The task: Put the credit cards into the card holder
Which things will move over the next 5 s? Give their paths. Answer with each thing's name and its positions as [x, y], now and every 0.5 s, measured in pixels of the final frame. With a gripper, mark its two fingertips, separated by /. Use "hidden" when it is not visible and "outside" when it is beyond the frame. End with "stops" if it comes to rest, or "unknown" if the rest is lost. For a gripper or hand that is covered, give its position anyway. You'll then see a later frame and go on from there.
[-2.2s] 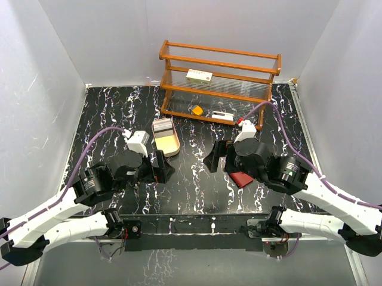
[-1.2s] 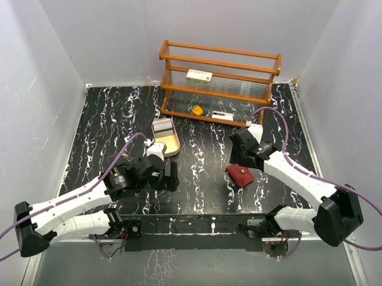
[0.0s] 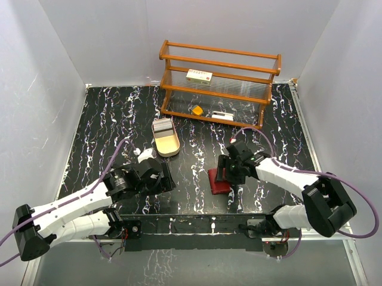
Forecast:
red card holder: [219, 181] [212, 181] [212, 181] [212, 181] [210, 181] [199, 183] [191, 184] [189, 185] [188, 187] [192, 192] [190, 193]
robot's left gripper: [157, 189]/[174, 185] [157, 185]/[175, 180] [153, 186]/[172, 181] [152, 185]/[171, 181] [154, 187]/[172, 183] [165, 190]/[180, 186] [180, 188]/[191, 184] [187, 186]/[189, 185] [185, 188]/[187, 187] [174, 196]/[185, 192] [171, 192]/[185, 188]
robot's right gripper: [215, 181]/[229, 183] [209, 178]/[220, 179] [212, 177]/[221, 179] [215, 179]/[220, 180] [215, 180]/[217, 180] [203, 179]/[204, 178] [194, 180]/[195, 180] [195, 182]/[196, 182] [203, 183]/[204, 183] [205, 187]/[206, 187] [199, 184]/[200, 184]

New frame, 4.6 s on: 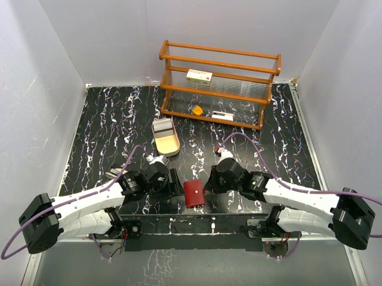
red card holder: [194, 193] [189, 192] [185, 192] [181, 192] [185, 192] [189, 192] [191, 193] [190, 192] [186, 191] stops
robot's left gripper: [171, 196]/[185, 192] [170, 192]/[183, 188] [167, 194]/[179, 190] [167, 195]/[178, 191] [167, 196]/[178, 193] [168, 195]/[178, 192] [166, 199]/[176, 196] [174, 200]/[182, 197] [174, 191]/[186, 187] [168, 184]/[184, 180] [171, 179]/[186, 175]
robot's right gripper: [205, 187]/[206, 187] [196, 183]/[197, 183] [191, 183]/[192, 183] [194, 181]/[195, 181] [209, 183]/[210, 183] [216, 186]/[217, 186] [219, 191]/[221, 191] [220, 193]/[221, 193] [214, 189]/[216, 189] stops

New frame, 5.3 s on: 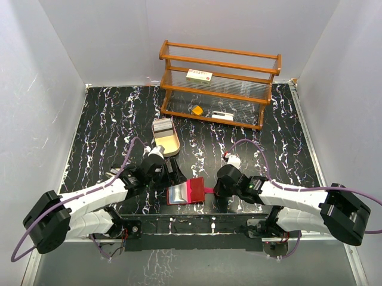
robot's left gripper: [170, 182]/[185, 178] [174, 185]/[188, 180] [183, 186]/[194, 181] [187, 185]/[198, 180] [191, 183]/[202, 178] [194, 182]/[205, 177] [190, 176]/[203, 171] [175, 180]/[191, 174] [171, 184]/[188, 178] stops
robot's right gripper: [214, 189]/[216, 189] [214, 189]/[216, 189] [213, 190]/[218, 190] [205, 183]/[214, 183] [195, 188]/[204, 188] [187, 190]/[193, 190] [192, 193]/[196, 193] [194, 194]/[199, 194] stops

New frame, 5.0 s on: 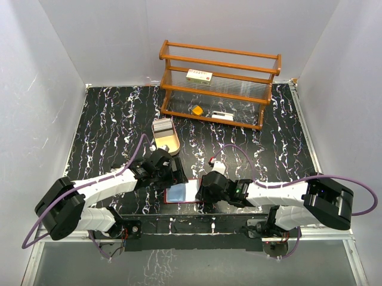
robot's left gripper: [170, 185]/[187, 181] [174, 187]/[190, 181] [179, 188]/[193, 181] [180, 187]/[194, 180] [181, 187]/[195, 180] [181, 187]/[195, 180] [178, 185]/[192, 177] [182, 182]/[190, 178] [183, 184]/[185, 184] [190, 185]/[193, 184] [186, 185]/[190, 183]
robot's right gripper: [196, 196]/[201, 196] [196, 196]/[200, 196] [196, 196]/[200, 196] [194, 192]/[198, 192] [190, 194]/[195, 194] [190, 194]/[194, 194] [194, 195]/[195, 195] [194, 195]/[196, 195] [194, 195]/[196, 195] [194, 191]/[200, 192] [190, 191]/[194, 191]

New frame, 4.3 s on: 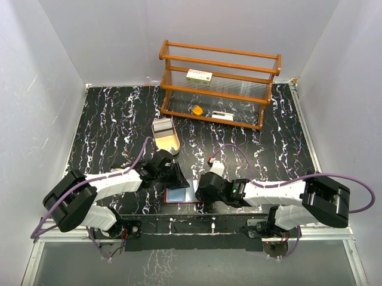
robot's left gripper: [187, 185]/[189, 185] [191, 186]/[193, 185] [179, 175]/[187, 172] [158, 148]/[174, 152] [155, 130]/[168, 139] [153, 123]/[164, 134] [155, 121]/[165, 133] [156, 121]/[164, 131] [155, 122]/[163, 133] [155, 121]/[161, 130] [154, 118]/[163, 126]

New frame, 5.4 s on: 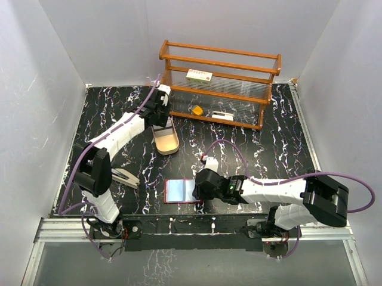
beige oval tray of cards: [165, 135] [165, 135] [167, 137] [170, 141] [174, 145] [175, 146] [175, 146] [175, 146] [175, 146] [179, 149] [183, 152]
robot's left gripper: [149, 118]/[160, 121] [149, 138]/[156, 138] [154, 144]/[157, 144] [156, 149]/[157, 149] [160, 147]/[165, 149] [158, 144]/[165, 145] [159, 155]/[163, 154] [165, 156]/[166, 156] [166, 158]/[167, 158] [162, 153]/[163, 152] [164, 154]/[165, 153]
robot's right gripper: [193, 193]/[197, 193] [193, 194]/[197, 193] [192, 194]/[197, 193] [194, 195]/[198, 194] [195, 196]/[199, 196] [194, 195]/[199, 195] [185, 169]/[196, 167] [186, 137]/[200, 135] [182, 132]/[190, 129] [196, 142]/[200, 141] [203, 151]/[207, 151]

